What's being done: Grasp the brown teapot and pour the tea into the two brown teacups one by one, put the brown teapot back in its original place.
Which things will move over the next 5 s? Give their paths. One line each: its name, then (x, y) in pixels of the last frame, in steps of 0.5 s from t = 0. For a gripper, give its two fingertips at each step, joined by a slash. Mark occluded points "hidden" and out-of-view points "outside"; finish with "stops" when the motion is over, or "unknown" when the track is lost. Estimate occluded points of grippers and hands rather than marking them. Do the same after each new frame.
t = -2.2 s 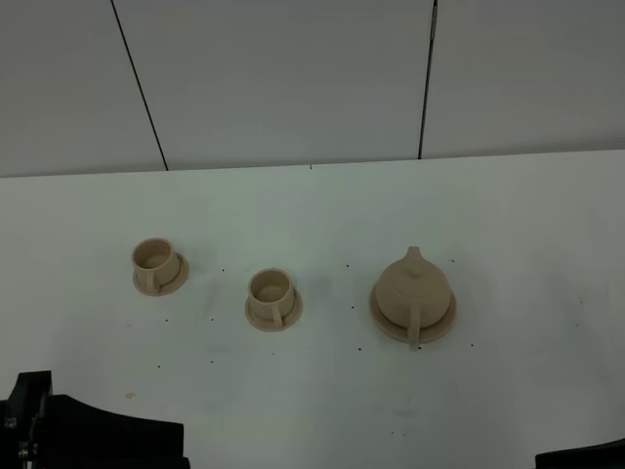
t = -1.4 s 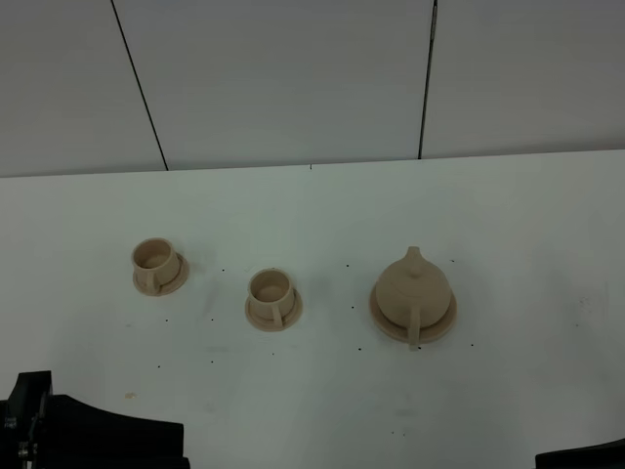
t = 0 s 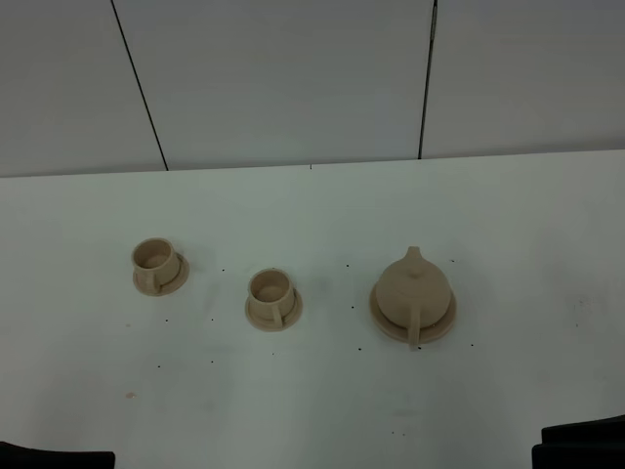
right black gripper: (533, 462)/(543, 442) (536, 454)/(547, 433) (539, 446)/(551, 425) (538, 446)/(551, 426) (539, 447)/(551, 427) (539, 446)/(551, 426) (544, 417)/(559, 400) (548, 400)/(564, 385) (537, 344)/(544, 338) (512, 303)/(521, 302) (478, 313)/(506, 315)

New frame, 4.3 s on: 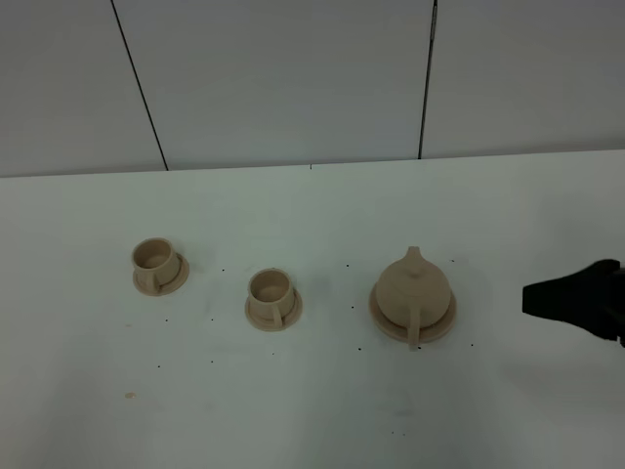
right black gripper: (523, 300)/(526, 298) (490, 309)/(511, 310) (456, 307)/(483, 308) (415, 290)/(446, 293) (396, 291)/(432, 298) (392, 305)/(432, 316) (393, 308)/(433, 317) (394, 312)/(433, 320) (394, 316)/(433, 323) (393, 316)/(432, 323) (392, 321)/(430, 327)

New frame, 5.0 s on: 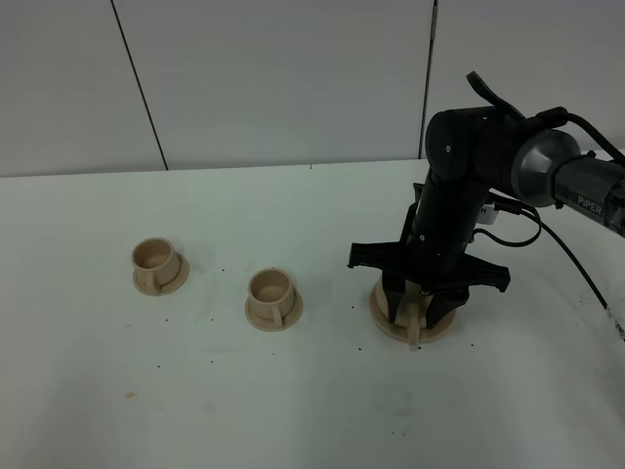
brown teapot: (413, 294) (413, 294) (412, 294) (413, 290) (414, 288) (416, 288) (415, 276) (400, 264) (380, 256) (359, 251) (335, 252)
right black gripper: (392, 321)/(430, 327) (397, 326)/(427, 331) (401, 327)/(423, 331) (404, 322)/(424, 325) (410, 320)/(428, 322) (416, 320)/(432, 321) (416, 306)/(431, 307) (410, 294)/(424, 292) (403, 284)/(415, 279) (394, 277)/(404, 270) (377, 275)/(385, 266)

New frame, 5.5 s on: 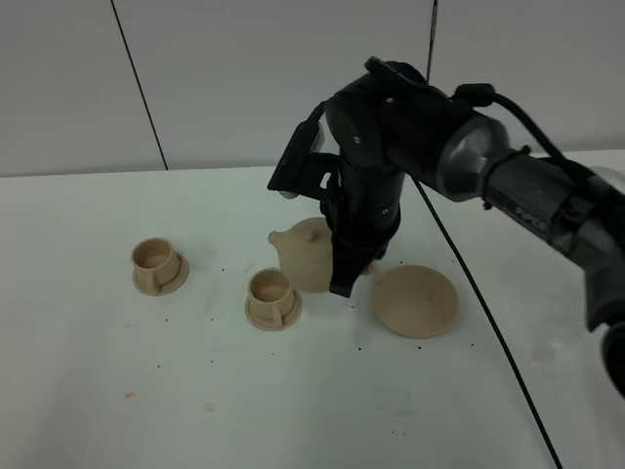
brown teapot: (312, 254) (281, 210) (253, 203) (227, 217) (197, 205) (175, 189) (177, 192) (176, 202) stops
right black gripper: (361, 274)/(366, 262) (327, 228)/(331, 217) (297, 222)/(301, 211) (271, 234)/(274, 223) (241, 220)/(245, 209) (218, 203)/(222, 193) (218, 199)/(222, 188) (217, 199)/(219, 189) (213, 195)/(214, 185) (211, 190)/(209, 180) (210, 190)/(207, 180)

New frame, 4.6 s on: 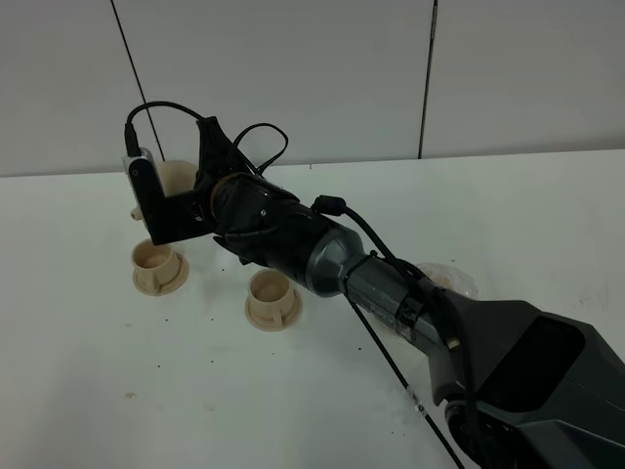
brown teapot: (174, 195) (174, 200) (175, 204) (176, 208) (175, 209) (174, 210) (171, 210) (169, 209) (168, 207) (164, 206) (161, 205)
right black gripper: (210, 189)/(208, 179) (210, 191)/(207, 181) (209, 193)/(205, 183) (209, 195)/(204, 186) (207, 194)/(201, 185) (204, 193)/(198, 184) (201, 192)/(194, 183) (199, 190)/(192, 181) (198, 187)/(191, 178) (194, 183)/(186, 175) (191, 180)/(184, 173)

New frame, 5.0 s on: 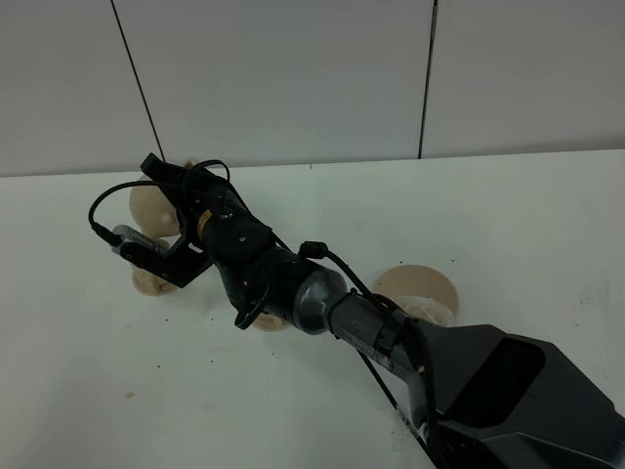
right black gripper: (191, 180)/(184, 173) (190, 180)/(183, 173) (187, 182)/(180, 175) (186, 182)/(178, 175) (186, 182)/(178, 175) (186, 182)/(178, 175) (186, 182)/(178, 175) (187, 182)/(180, 175) (195, 183)/(187, 175) (200, 189)/(194, 180) (200, 188)/(195, 178)

